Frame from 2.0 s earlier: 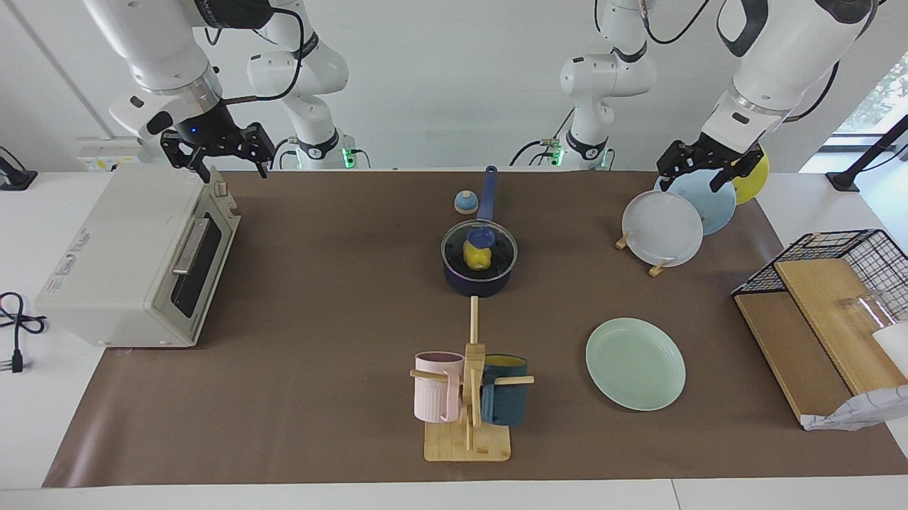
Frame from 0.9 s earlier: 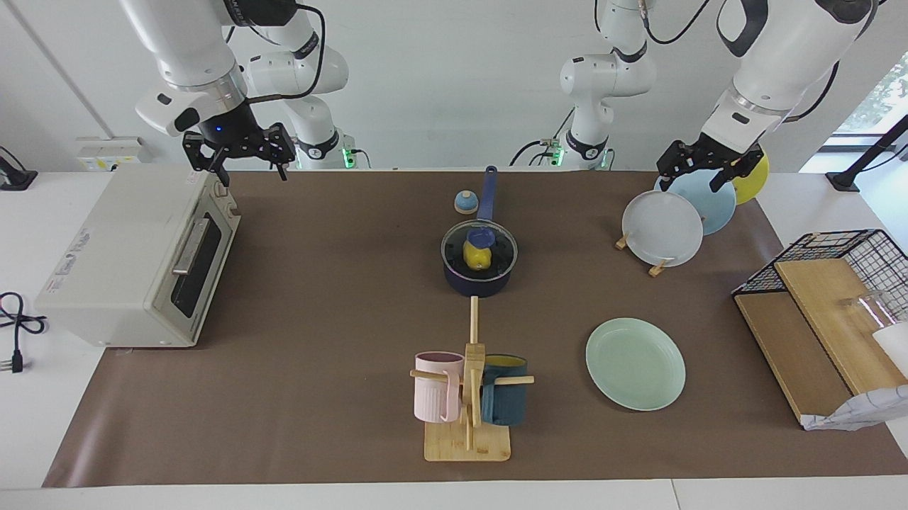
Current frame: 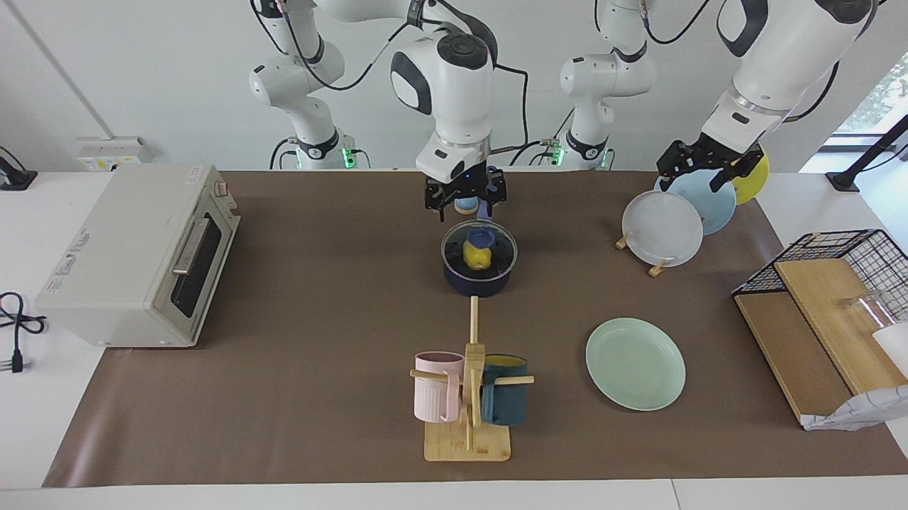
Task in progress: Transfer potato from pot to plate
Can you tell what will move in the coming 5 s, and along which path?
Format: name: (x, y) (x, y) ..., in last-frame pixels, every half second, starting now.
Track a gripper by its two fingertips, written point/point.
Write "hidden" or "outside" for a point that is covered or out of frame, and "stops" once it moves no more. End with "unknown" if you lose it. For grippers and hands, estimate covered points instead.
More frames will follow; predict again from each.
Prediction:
glass lid with blue knob: (480, 251) (480, 251) (480, 251) (479, 251) (465, 254) (394, 275) (331, 290) (286, 296) (277, 294) stops
robot's left gripper: (666, 187)/(713, 187) (666, 187)/(713, 187) (666, 187)/(713, 187) (666, 187)/(713, 187) (666, 187)/(713, 187) (657, 187)/(704, 187) (570, 201)/(615, 198) (493, 227)/(533, 221) (471, 246)/(507, 238) (464, 250)/(498, 241) (458, 254)/(491, 244)
robot's right gripper: (458, 225)/(499, 219) (464, 238)/(502, 233) (461, 240)/(496, 235) (465, 240)/(491, 236) (451, 241)/(479, 238) (367, 266)/(398, 261) (279, 283)/(309, 275) (267, 289)/(295, 281) (255, 285)/(282, 277) (243, 286)/(284, 274) (215, 258)/(264, 246)

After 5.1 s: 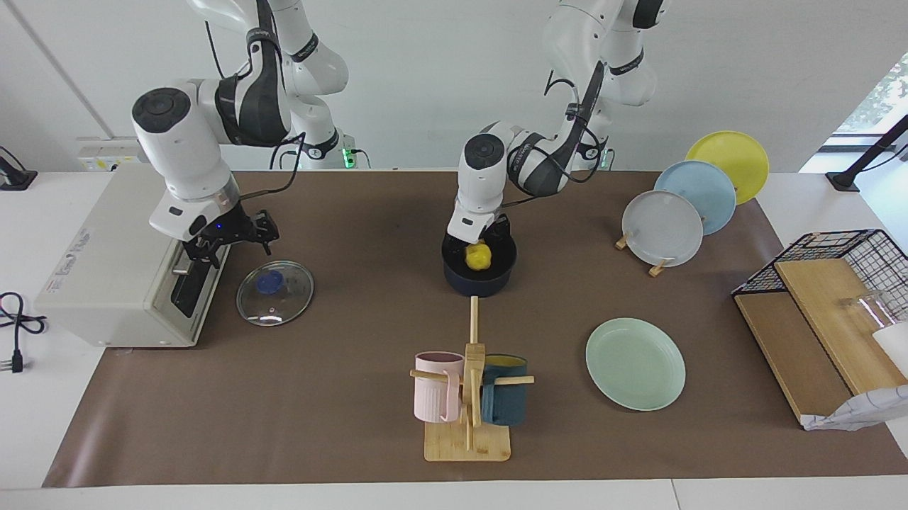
yellow potato: (477, 252) (477, 252) (478, 253) (480, 256) (494, 246) (562, 251) (636, 312) (647, 356) (641, 363) stops
robot's left gripper: (457, 254)/(491, 244) (455, 253)/(489, 243) (459, 255)/(488, 246) (465, 257)/(487, 251) (474, 244)/(498, 237) (577, 255)/(604, 248) (638, 334)/(665, 330) (629, 360)/(655, 358) (626, 357)/(652, 356) (630, 355)/(671, 352) (668, 290)/(713, 283)
robot's right gripper: (207, 245)/(257, 233) (196, 198)/(251, 191) (200, 186)/(254, 179) (198, 186)/(252, 180) (196, 179)/(249, 174) (190, 179)/(243, 174) (186, 190)/(240, 187) stops

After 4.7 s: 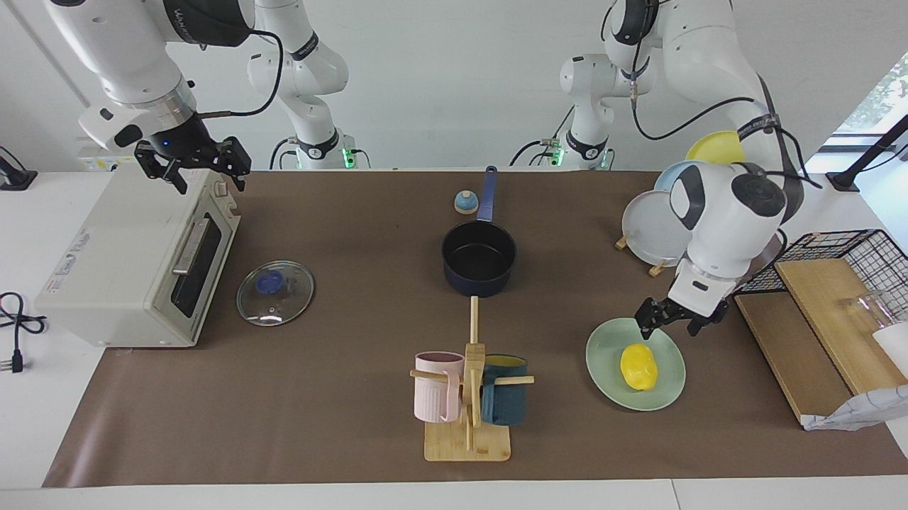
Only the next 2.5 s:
robot's left gripper: (646, 336)/(689, 332) (681, 238)/(728, 231) (668, 193)/(714, 188) (670, 187)/(718, 182) (666, 186)/(714, 183) (664, 186)/(711, 184)

